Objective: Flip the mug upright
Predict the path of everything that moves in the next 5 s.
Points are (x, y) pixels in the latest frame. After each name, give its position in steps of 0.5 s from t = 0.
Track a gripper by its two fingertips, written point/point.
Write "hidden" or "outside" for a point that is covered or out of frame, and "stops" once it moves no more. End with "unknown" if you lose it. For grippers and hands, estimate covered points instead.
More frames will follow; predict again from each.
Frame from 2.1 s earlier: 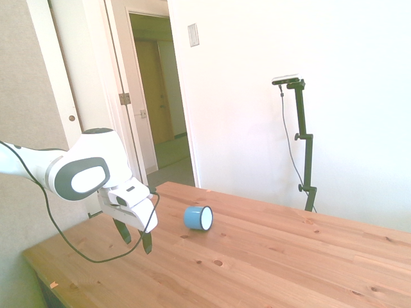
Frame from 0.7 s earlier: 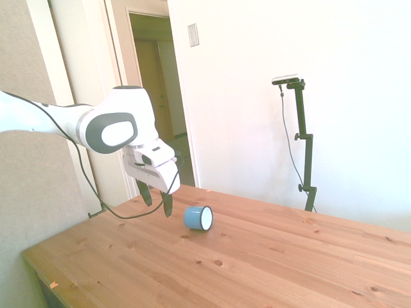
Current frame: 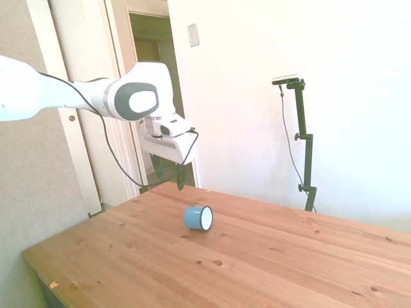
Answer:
gripper: (183, 188)/(167, 180) (193, 186)/(177, 178) (206, 193)/(191, 186) (209, 199)/(195, 191) (215, 207)/(201, 199) (228, 210)/(214, 201) (230, 219)/(213, 208) (226, 226)/(205, 214) (219, 232)/(197, 219) (219, 232)/(197, 221) (224, 240)/(200, 226)

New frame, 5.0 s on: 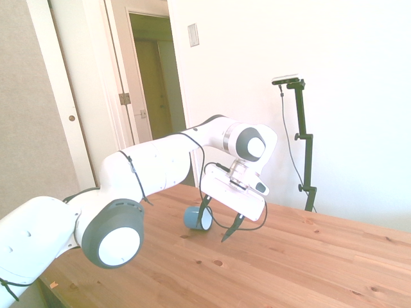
gripper: (224, 240)/(200, 226) (220, 252)/(198, 239) (212, 246)/(191, 232) (212, 229)/(194, 215) (218, 220)/(201, 206) (213, 217)/(197, 204) (210, 222)/(195, 209) (207, 216)/(192, 205) (204, 216)/(189, 205) stops

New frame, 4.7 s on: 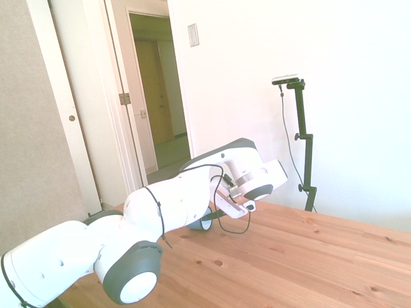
gripper: (205, 219)/(191, 209) (203, 216)/(189, 206) (198, 216)/(184, 206) (199, 217)/(186, 207) (200, 220)/(187, 210) (200, 218)/(186, 208) (199, 217)/(185, 208) (199, 217)/(190, 211) (201, 219)/(198, 217) (196, 217)/(196, 217) (200, 208)/(200, 208)

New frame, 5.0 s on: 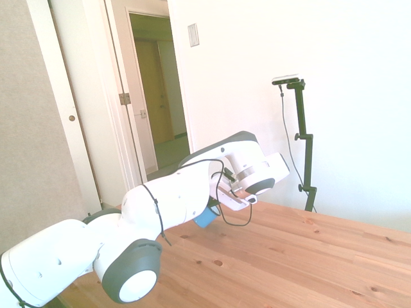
blue enamel mug: (205, 215) (219, 197) (229, 191) (237, 188) (240, 192) (237, 197) (245, 206) (247, 209) (244, 206) stops
gripper: (200, 208)/(200, 208) (211, 194)/(211, 194) (217, 186)/(217, 186) (230, 187)/(230, 187) (229, 189)/(229, 189) (226, 190)/(226, 190) (234, 209)/(234, 209) (239, 210)/(239, 210) (235, 204)/(235, 204) stops

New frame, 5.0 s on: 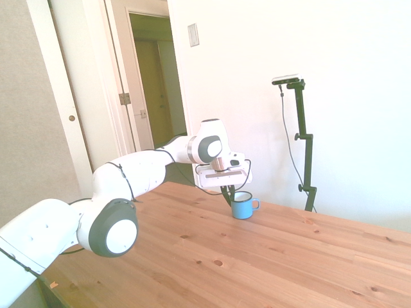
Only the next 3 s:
gripper: (235, 204)/(235, 204) (236, 204)/(231, 204) (233, 201)/(220, 201) (236, 195)/(216, 195) (228, 179)/(208, 178) (190, 164)/(168, 160) (179, 202)/(160, 194)

